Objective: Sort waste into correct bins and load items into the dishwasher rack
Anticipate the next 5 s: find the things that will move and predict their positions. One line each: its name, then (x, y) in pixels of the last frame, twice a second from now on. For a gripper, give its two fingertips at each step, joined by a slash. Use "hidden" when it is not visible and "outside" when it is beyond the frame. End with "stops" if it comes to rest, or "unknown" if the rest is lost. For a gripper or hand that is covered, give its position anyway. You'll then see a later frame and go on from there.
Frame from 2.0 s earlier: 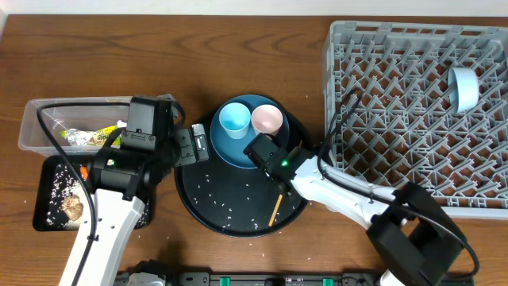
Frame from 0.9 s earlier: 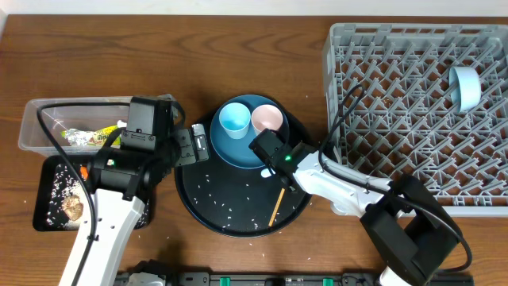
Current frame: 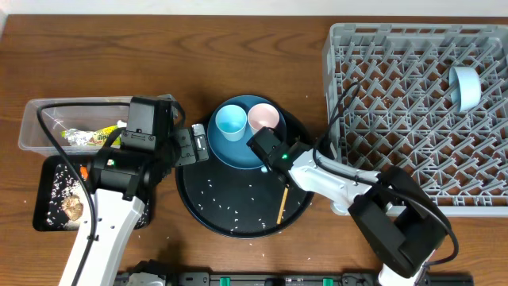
light blue spoon: (285, 153) (294, 149) (302, 145) (314, 140) (326, 134) (338, 129) stops
wooden chopstick: (288, 180) (288, 180) (288, 180) (288, 180) (288, 180) (288, 180) (288, 180) (288, 180) (287, 175) (286, 170) (307, 157)
robot's right gripper: (299, 154)/(299, 155) (301, 152)/(301, 152) (304, 128)/(304, 128) (359, 114)/(359, 114) (352, 116)/(352, 116) (344, 107)/(359, 107) (312, 136)/(319, 135) (280, 173)/(284, 173) (281, 185)/(286, 186) (284, 184)/(284, 184) (303, 163)/(303, 163)

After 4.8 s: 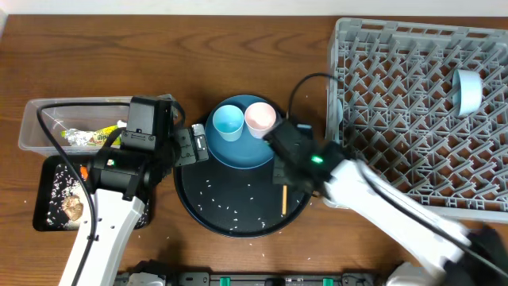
wooden chopstick: (286, 168) (332, 144) (358, 131) (353, 134) (348, 137) stops
robot's left gripper: (164, 144)/(205, 137) (164, 144)/(205, 137) (164, 144)/(205, 137) (164, 144)/(205, 137) (164, 144)/(205, 137) (164, 144)/(205, 137) (167, 124)/(207, 116) (203, 122)/(228, 115) (216, 131)/(237, 124) (222, 130)/(228, 128) (222, 129)/(223, 129)
robot's right gripper: (286, 170)/(286, 170) (332, 151)/(332, 151) (357, 134)/(357, 134) (349, 130)/(349, 130) (340, 123)/(360, 126) (344, 155)/(366, 157) (343, 161)/(366, 163) stops

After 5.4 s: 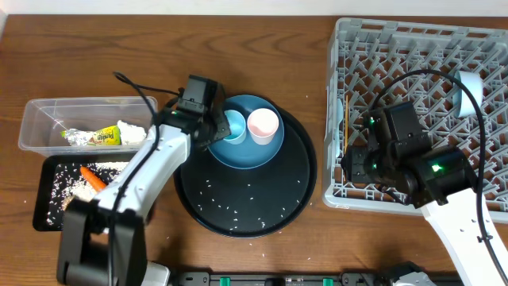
light blue cup: (231, 127) (223, 130) (255, 143) (269, 148) (269, 146) (269, 146) (269, 146) (268, 146) (267, 148) (265, 147) (264, 142)
robot's left gripper: (218, 127)/(218, 127) (208, 133)/(208, 133) (243, 139)/(243, 139) (248, 139)/(248, 140) (248, 137)/(248, 137) (248, 136)/(248, 137) (248, 136)/(248, 137) (248, 136)/(248, 136) (248, 136)/(248, 137) (247, 136)/(247, 136) (245, 132)/(245, 133)
robot's right gripper: (344, 162)/(366, 163) (328, 164)/(346, 162) (297, 177)/(307, 160) (306, 174)/(308, 133) (310, 168)/(311, 131) (304, 178)/(297, 138) (290, 168)/(283, 137) (292, 171)/(281, 137) (284, 177)/(272, 138) (275, 169)/(267, 133) (268, 157)/(265, 140)

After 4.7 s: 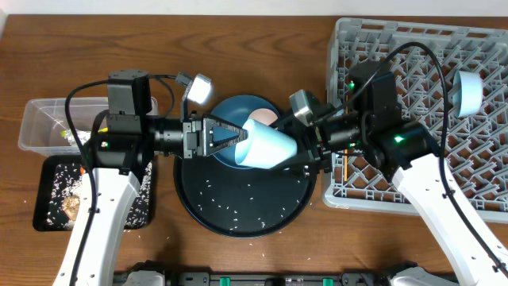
light blue cup: (265, 145) (264, 140) (262, 138) (296, 109) (344, 107) (387, 135) (429, 162) (429, 159) (428, 159) (424, 161) (422, 162)
robot's left gripper: (247, 135)/(247, 135) (245, 132)/(245, 132) (248, 142)/(248, 143) (249, 149)/(249, 149) (237, 156)/(238, 156) (226, 160)/(227, 160) (219, 168)/(220, 168) stops
robot's right gripper: (270, 168)/(262, 136) (268, 157)/(265, 139) (266, 147)/(261, 128) (298, 108)/(298, 94) (350, 109)/(355, 109) (400, 149)/(419, 157) (424, 156)/(444, 167) (426, 151)/(445, 161) (421, 155)/(440, 165) (419, 155)/(437, 165) (413, 154)/(439, 168)

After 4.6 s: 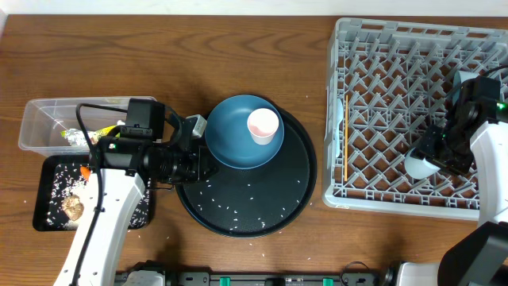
pink cup: (263, 126) (263, 126) (263, 126) (263, 126) (263, 126) (264, 126) (265, 124) (276, 130) (289, 142) stops
robot's left gripper: (218, 168)/(219, 168) (218, 167)/(219, 167) (217, 166)/(221, 166) (226, 132)/(232, 131) (249, 130)/(260, 128) (251, 130)/(260, 128) (254, 126)/(254, 126) (269, 126)/(270, 126) (280, 139)/(280, 139) stops
robot's right gripper: (419, 155)/(437, 165) (412, 154)/(439, 168) (400, 149)/(437, 169) (389, 145)/(425, 164) (388, 145)/(423, 164) (388, 145)/(423, 164) (391, 141)/(428, 160) (365, 138)/(380, 134) (341, 144)/(340, 117) (321, 155)/(316, 123) (308, 163)/(301, 130)

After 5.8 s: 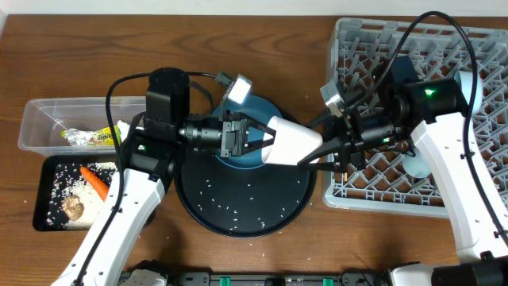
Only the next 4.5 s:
pink cup: (291, 142) (303, 133) (335, 129) (371, 135) (391, 150) (394, 158) (391, 154) (388, 154) (385, 159) (375, 159)
robot's left gripper: (281, 137)/(281, 137) (272, 129)/(273, 130) (233, 142)/(235, 141) (195, 149)/(220, 141) (185, 149)/(220, 138) stops
robot's right gripper: (298, 158)/(294, 139) (302, 153)/(300, 138) (339, 128)/(352, 127) (367, 143)/(385, 148) (388, 155)/(410, 161) (385, 165)/(406, 171) (381, 154)/(400, 160) (380, 161)/(400, 166) (376, 162)/(395, 167) (369, 157)/(403, 166)

